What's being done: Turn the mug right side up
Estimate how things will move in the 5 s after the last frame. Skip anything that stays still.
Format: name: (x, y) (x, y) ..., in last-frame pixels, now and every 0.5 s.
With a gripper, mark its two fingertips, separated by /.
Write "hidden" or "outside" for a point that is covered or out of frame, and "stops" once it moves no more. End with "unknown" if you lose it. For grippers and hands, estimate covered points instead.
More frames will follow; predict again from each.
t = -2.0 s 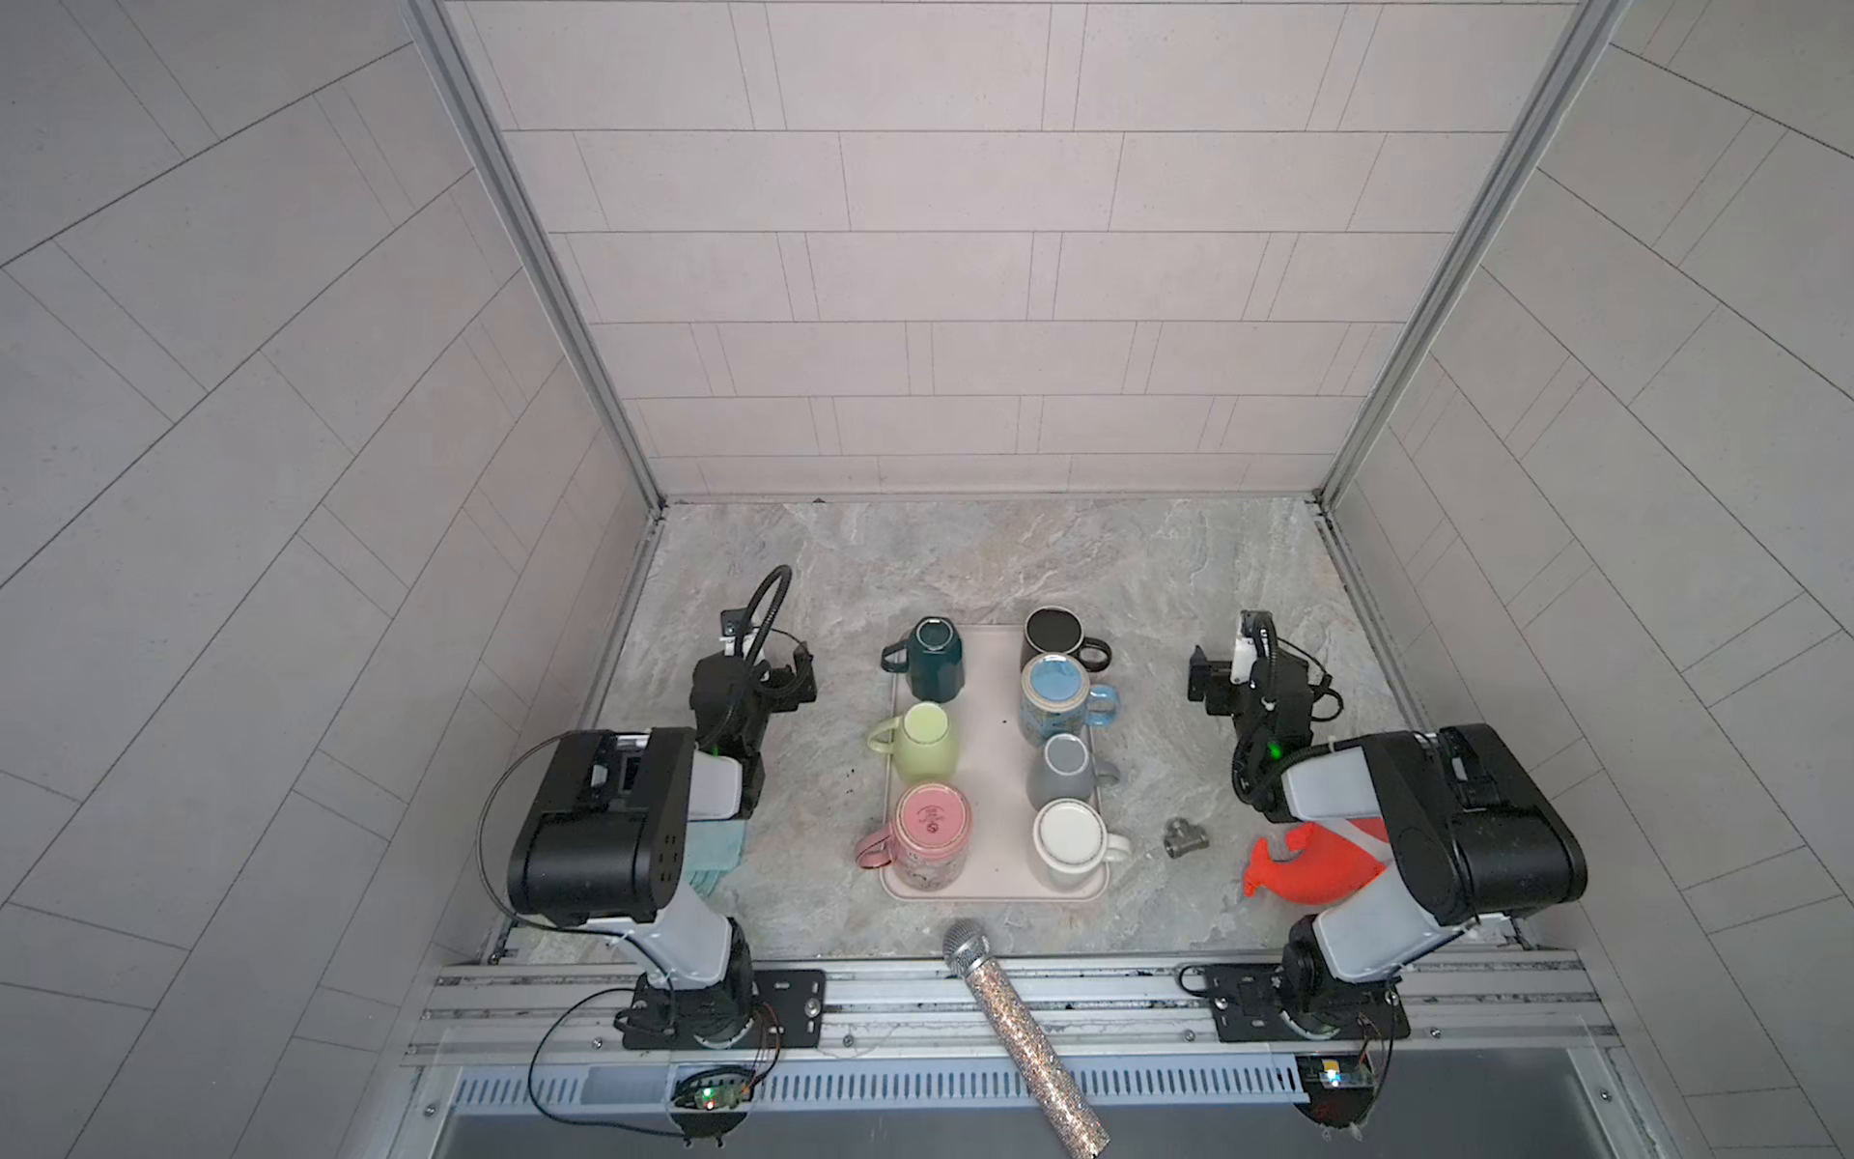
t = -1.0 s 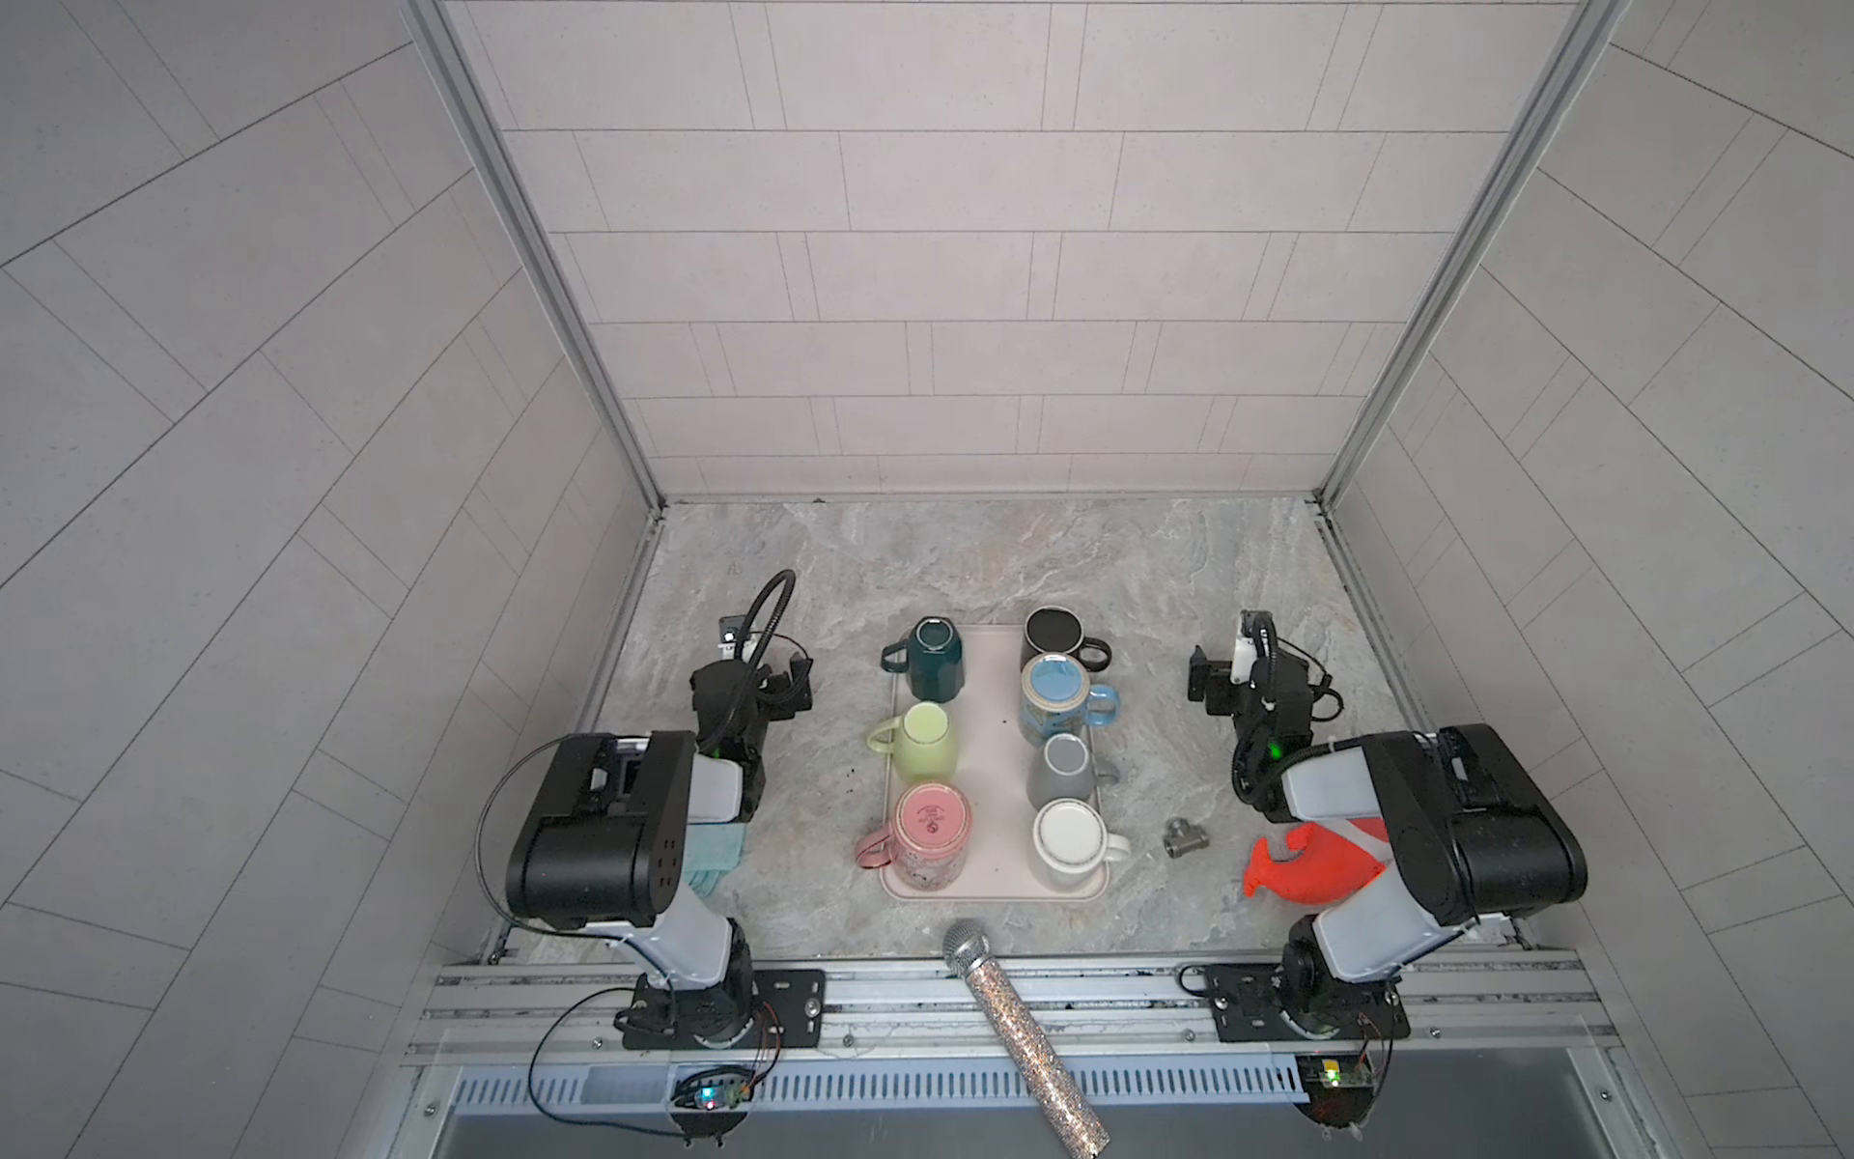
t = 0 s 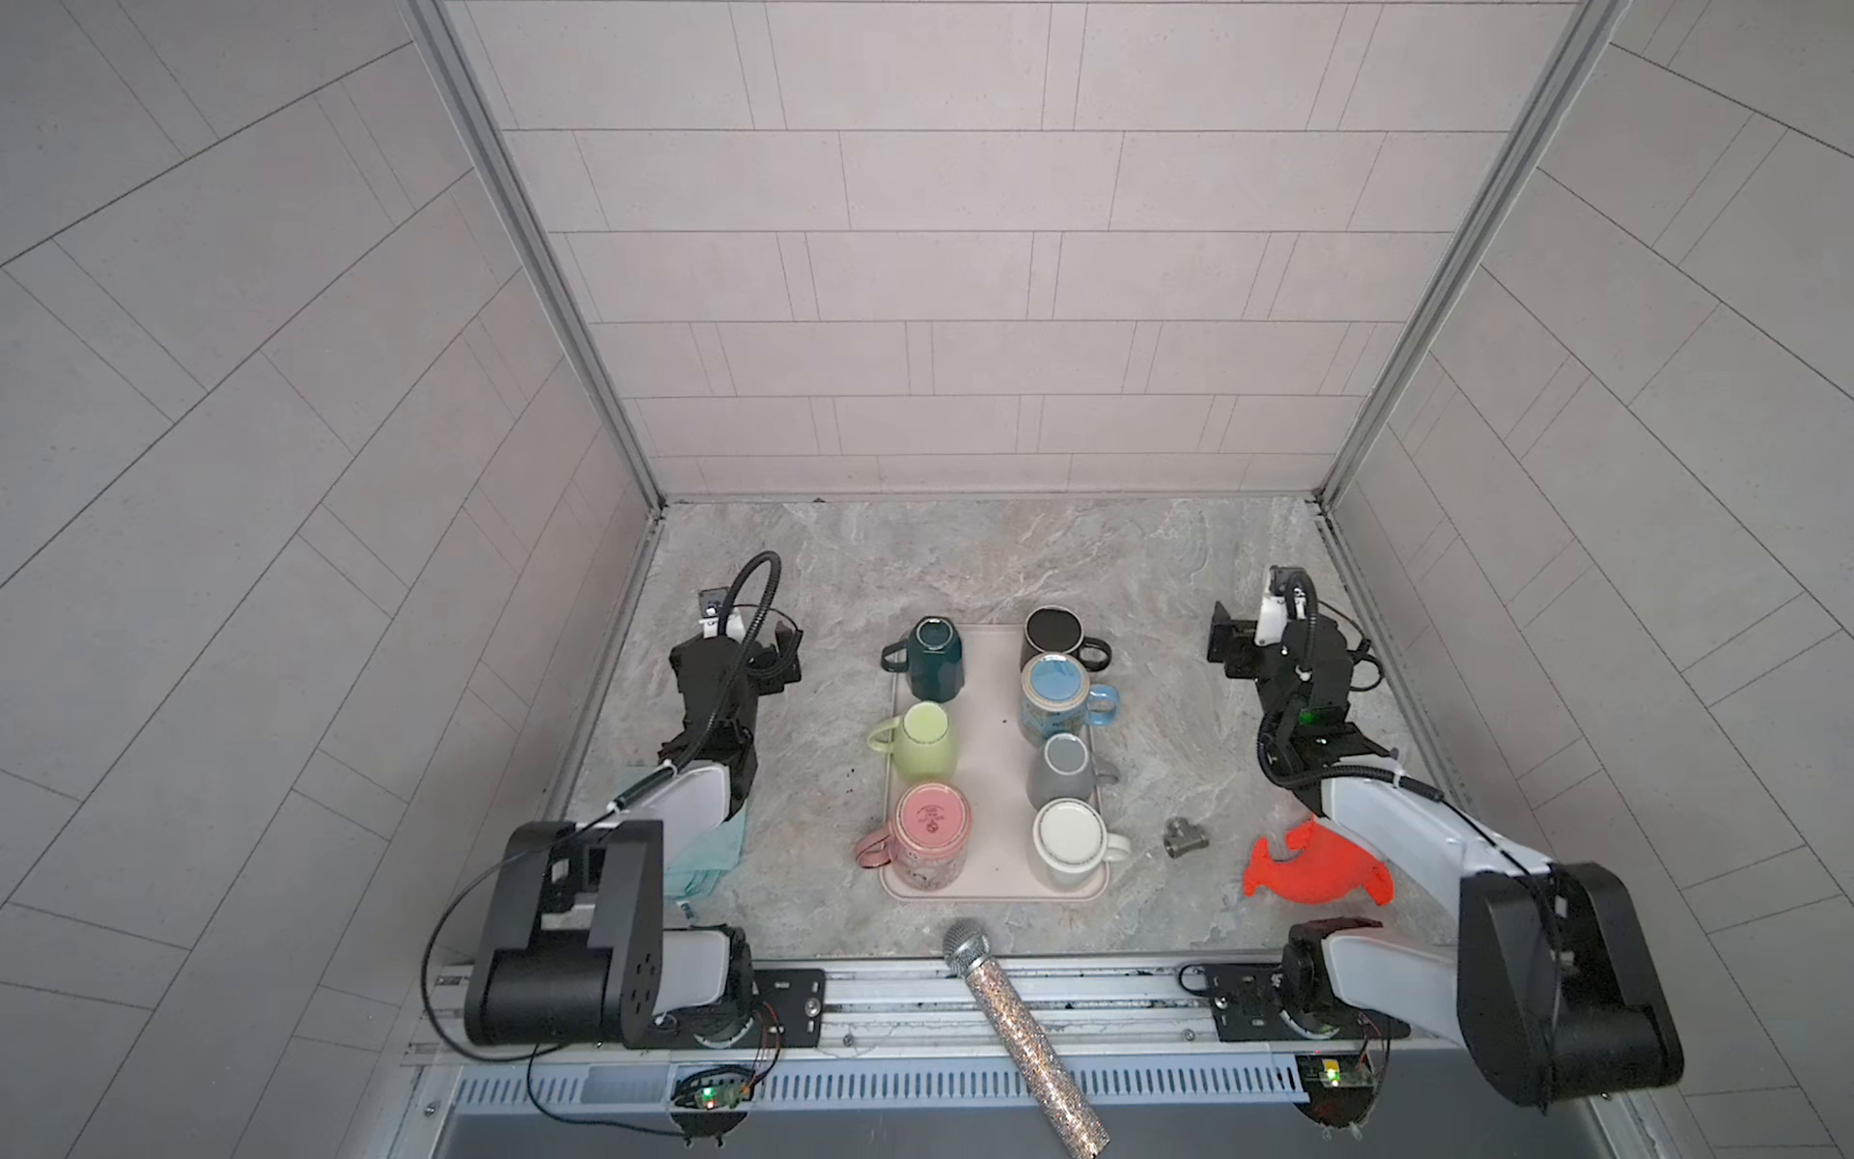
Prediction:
black mug: (1057, 643) (1057, 643) (1057, 643) (1057, 643) (1057, 643) (1057, 642) (1054, 640) (1052, 637) (1048, 635) (1043, 632) (1042, 607)
left gripper: (733, 632)/(791, 629) (745, 571)/(801, 567) (788, 579)/(836, 580) stops
right gripper: (1217, 606)/(1275, 606) (1168, 568)/(1215, 557) (1132, 611)/(1145, 577) (1132, 659)/(1111, 626) (1108, 664)/(1095, 625) (1093, 660)/(1085, 621) (1086, 649)/(1080, 611) (1083, 637)/(1078, 599) (1077, 624)/(1071, 596) (1070, 610)/(1062, 594) (1053, 576)/(1044, 564)

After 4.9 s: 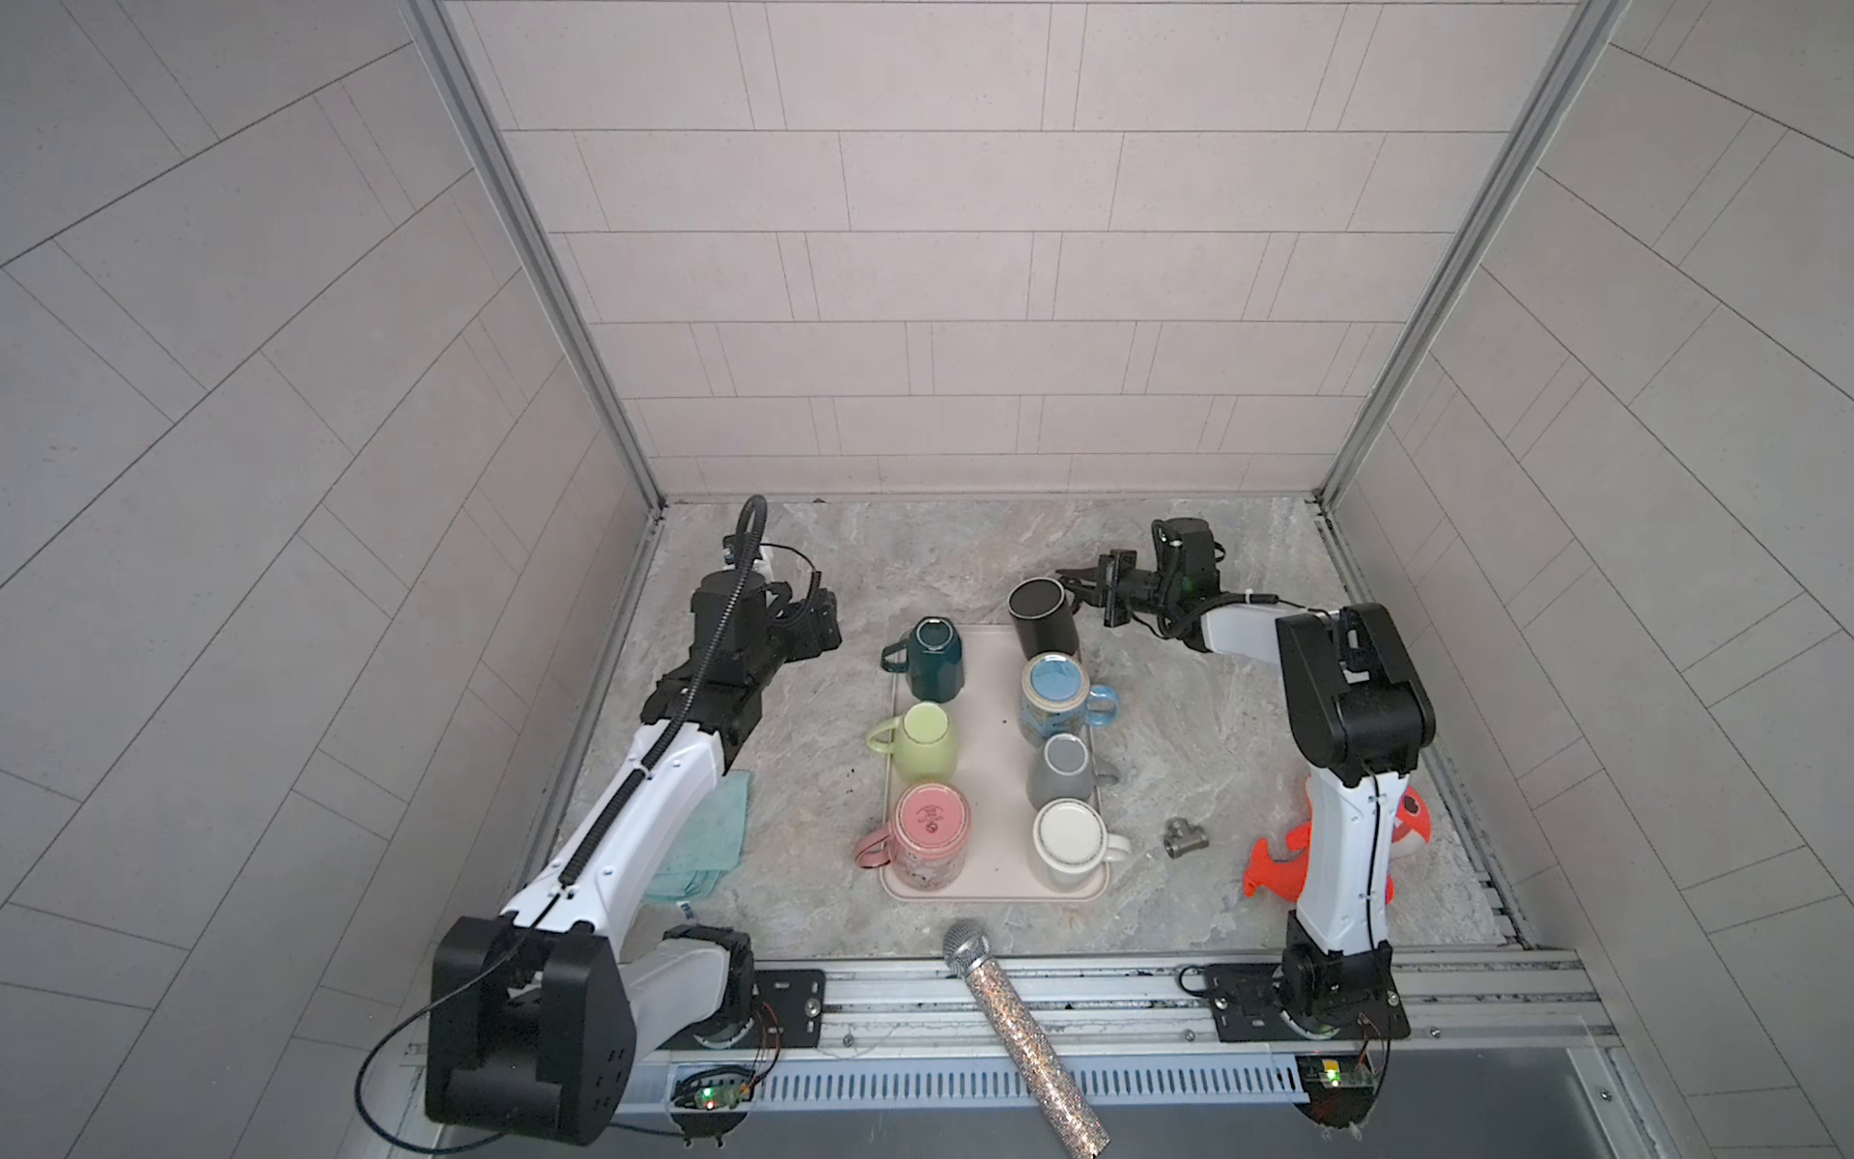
black mug: (1046, 614) (1031, 585) (1037, 568) (1029, 610) (1007, 615) (1004, 618) (1000, 618) (990, 606) (982, 606) (970, 614) (965, 614)
left gripper: (788, 588)/(834, 591) (792, 553)/(838, 558) (820, 501)/(861, 513) (872, 498)/(914, 517) (909, 522)/(957, 546) (927, 534)/(971, 563) (939, 543)/(979, 575) (945, 550)/(979, 584) (950, 559)/(979, 594) (950, 579)/(968, 608) (950, 591)/(959, 606)
right gripper: (1063, 585)/(1054, 574) (1026, 550)/(1017, 536) (1004, 542)/(994, 526) (983, 616)/(992, 589) (968, 633)/(973, 613) (968, 638)/(973, 617) (966, 638)/(972, 618) (958, 626)/(963, 606) (953, 626)/(959, 606) stops

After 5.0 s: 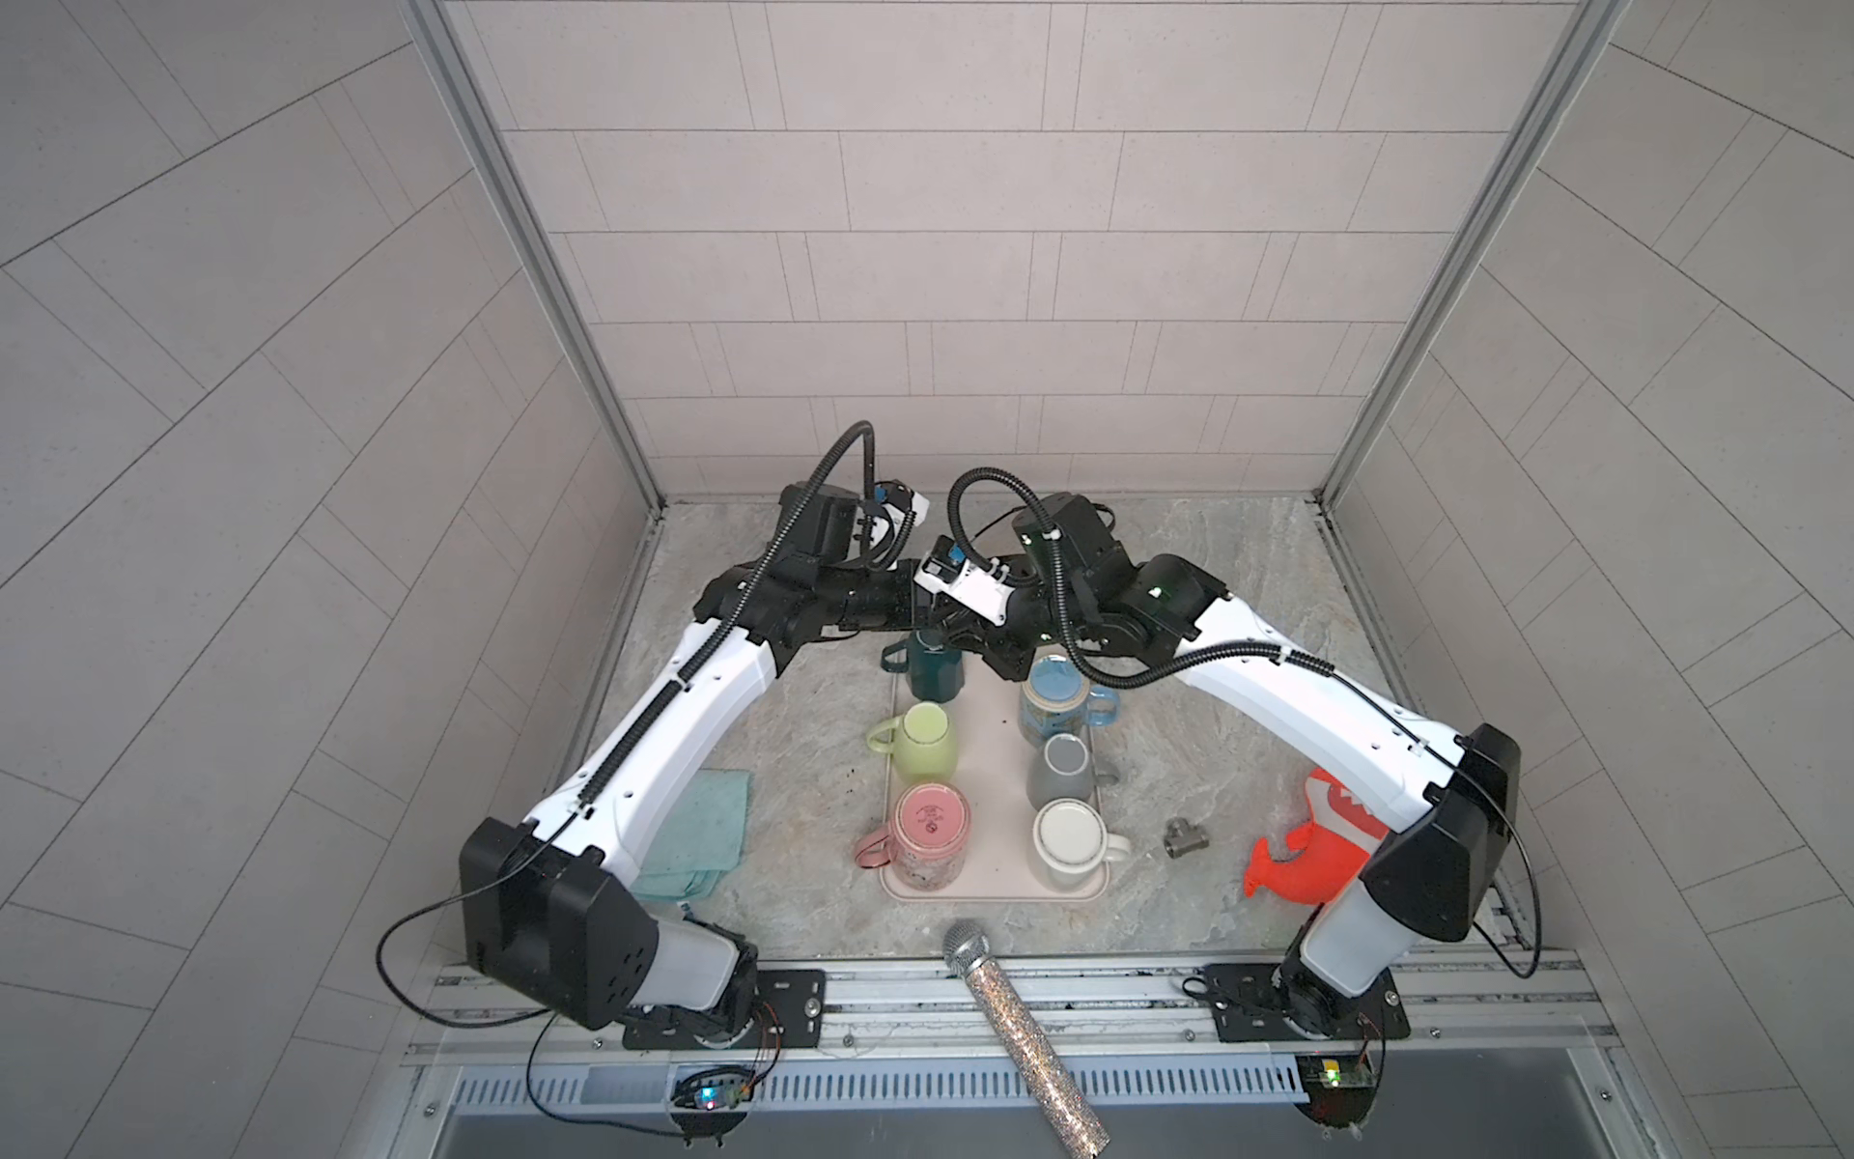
black mug: (965, 614) (962, 611) (954, 596) (901, 539) (831, 545) (837, 548) stops
left gripper: (950, 591)/(959, 606) (947, 591)/(953, 603) (934, 586)/(943, 598) (872, 533)/(884, 542) (817, 542)/(831, 545) (823, 551)/(837, 553) (823, 553)/(837, 555) (819, 555)/(842, 558) (805, 556)/(846, 563) (790, 558)/(844, 567) (790, 497)/(836, 501)
right gripper: (944, 637)/(950, 617) (938, 637)/(953, 608) (949, 632)/(976, 596) (985, 629)/(1020, 594) (1025, 626)/(1060, 591) (1034, 623)/(1069, 591) (1034, 625)/(1069, 591) (1034, 626)/(1069, 591) (1034, 626)/(1069, 591) (1034, 626)/(1069, 591) (1097, 568)/(1127, 540)

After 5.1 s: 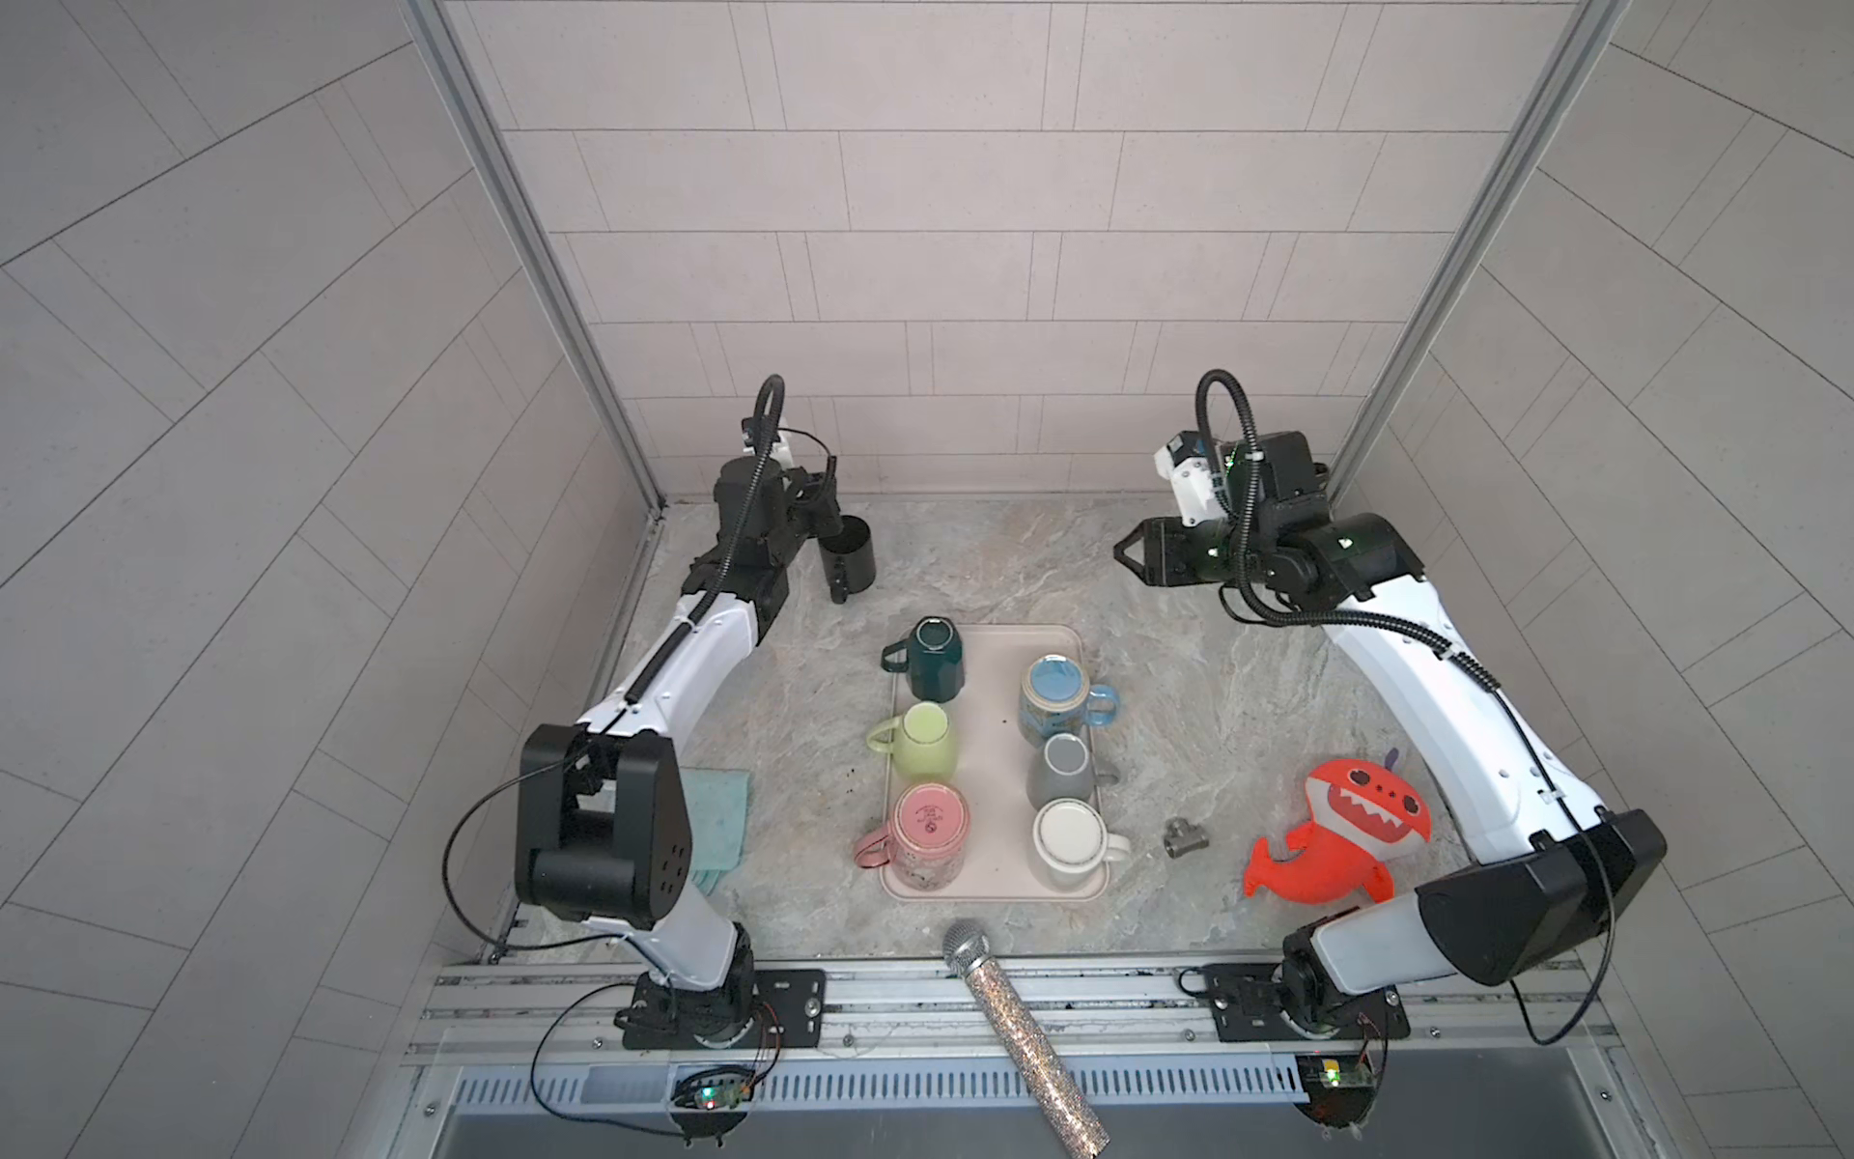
left gripper: (791, 481)/(834, 484) (808, 527)/(840, 553) (817, 536)/(852, 565) (820, 539)/(855, 568) (826, 542)/(860, 571) (822, 540)/(857, 569) stops
right gripper: (1112, 553)/(1141, 527) (1141, 664)/(1118, 629) (1118, 710)/(1101, 661) (1104, 713)/(1092, 661) (1089, 707)/(1083, 664) (1088, 697)/(1082, 660) (1086, 687)/(1079, 655) (1084, 672)/(1073, 640) (1077, 660)/(1063, 635) (1069, 652)/(1054, 631) (1056, 630)/(1043, 611)

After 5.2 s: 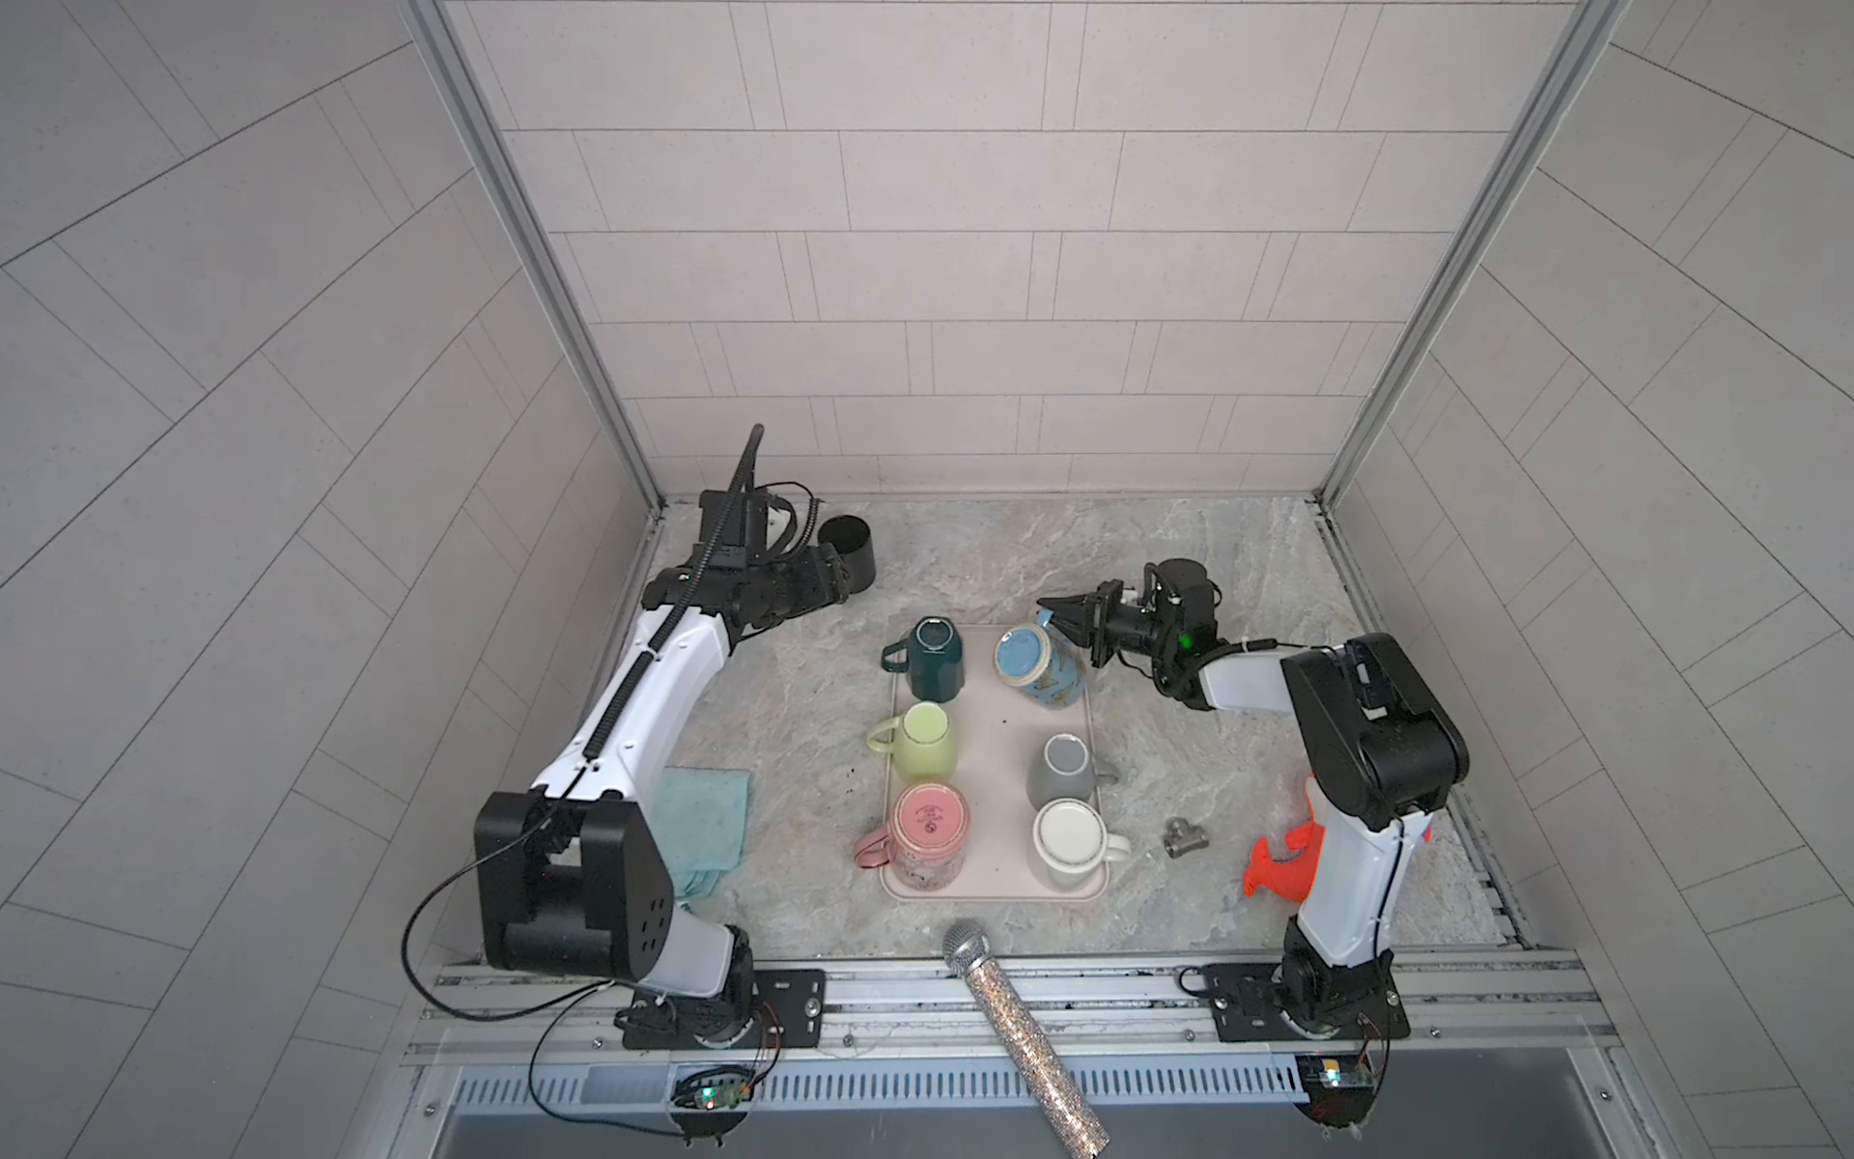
blue mug with yellow interior: (1040, 664) (1039, 641) (1047, 609) (1036, 600) (1020, 597) (1008, 594) (1002, 594) (993, 595) (988, 595) stops
left gripper: (808, 542)/(843, 571) (811, 536)/(847, 564) (816, 524)/(853, 550) (853, 521)/(893, 546) (897, 519)/(941, 544) (936, 523)/(981, 549) (955, 546)/(989, 577) (966, 568)/(987, 596) (968, 578)/(980, 596) stops
right gripper: (1049, 617)/(1037, 600) (1032, 599)/(1021, 585) (1017, 575)/(1008, 564) (999, 591)/(997, 578) (981, 616)/(987, 600) (968, 635)/(979, 617) (965, 635)/(976, 617) (959, 637)/(971, 619) (957, 638)/(969, 621) (957, 633)/(972, 613) (959, 632)/(984, 602)

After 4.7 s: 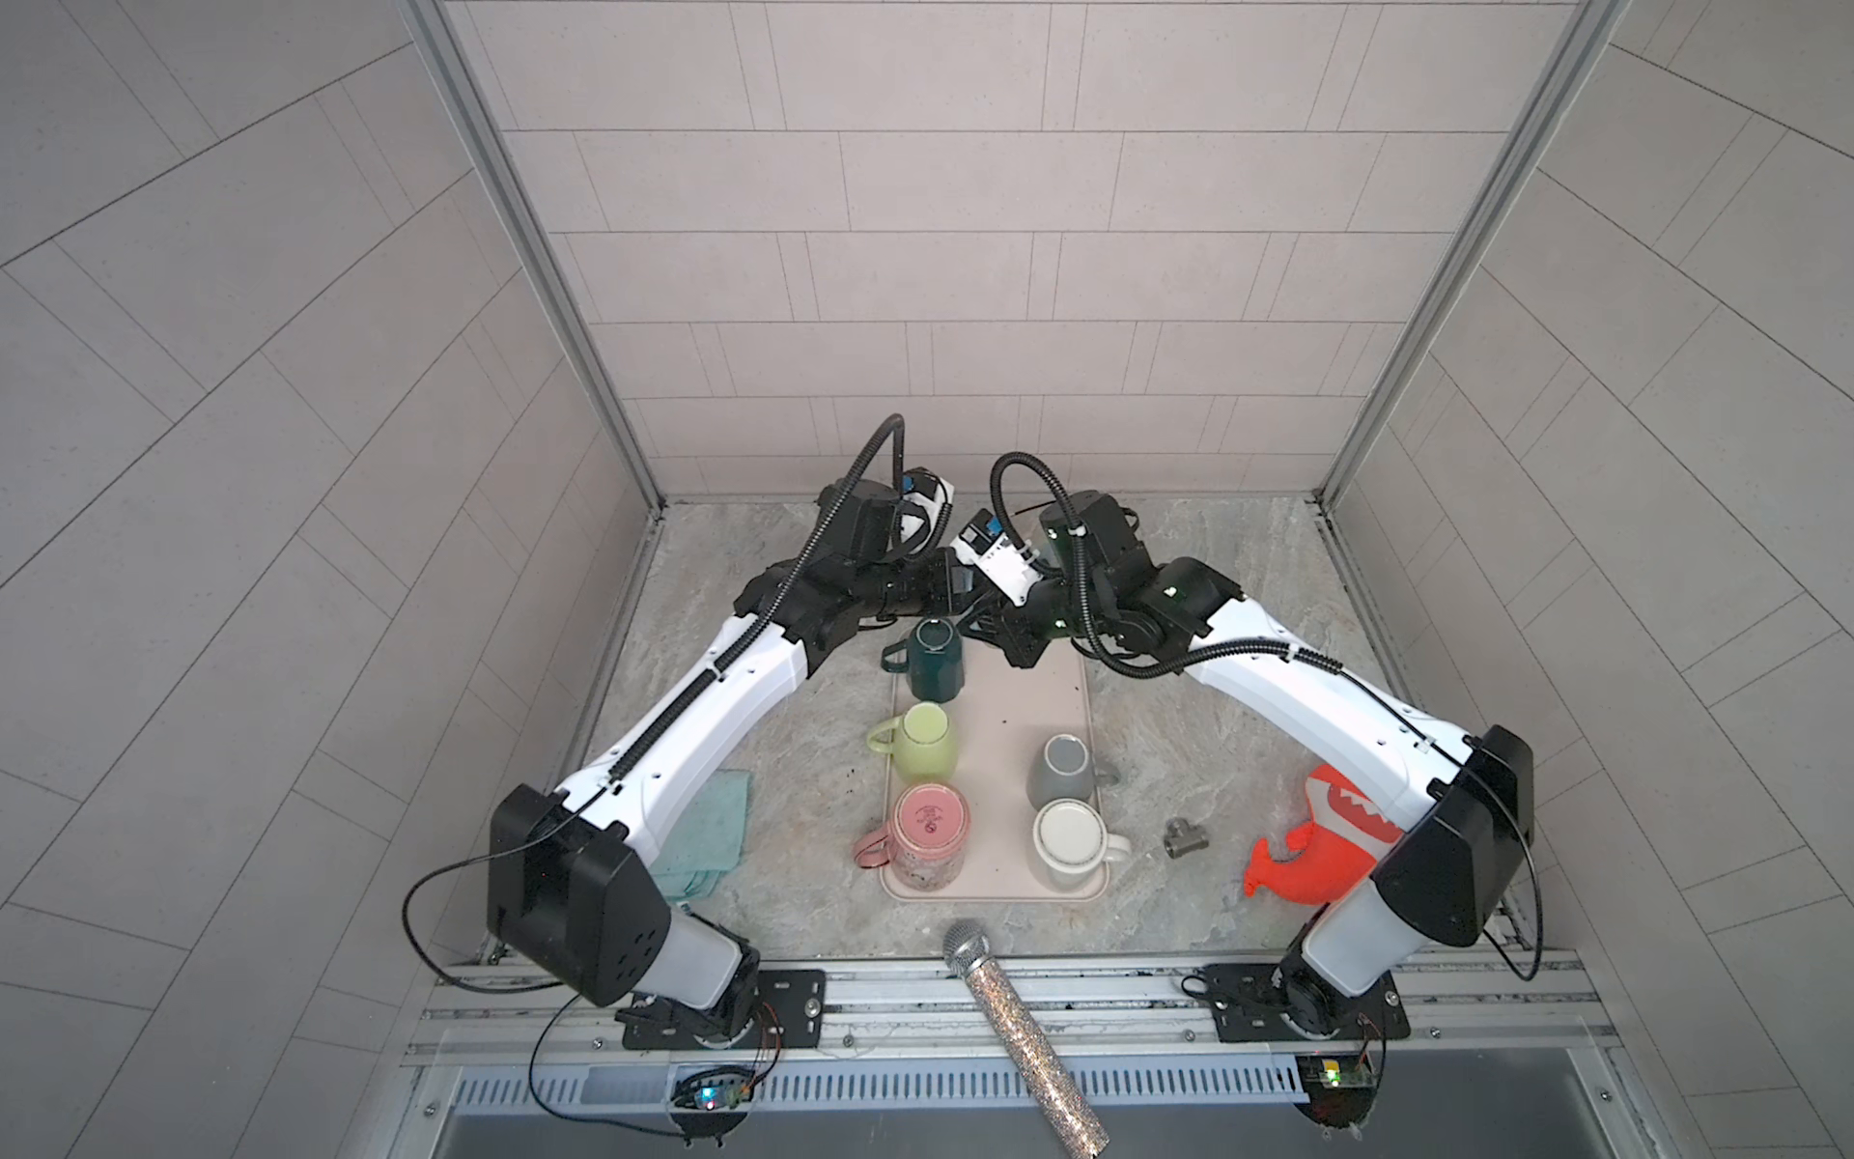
blue mug with yellow interior: (985, 585) (982, 579) (968, 550) (947, 513) (927, 527) (924, 530) (926, 535) (927, 540) stops
left gripper: (968, 574)/(976, 585) (965, 574)/(973, 585) (953, 539)/(962, 551) (924, 510)/(938, 519) (910, 527)/(924, 533) (907, 533)/(921, 539) (910, 538)/(924, 544) (911, 543)/(928, 549) (900, 542)/(932, 555) stops
right gripper: (956, 632)/(973, 608) (962, 632)/(991, 597) (978, 634)/(1011, 599) (1005, 635)/(1040, 600) (1031, 635)/(1066, 603) stops

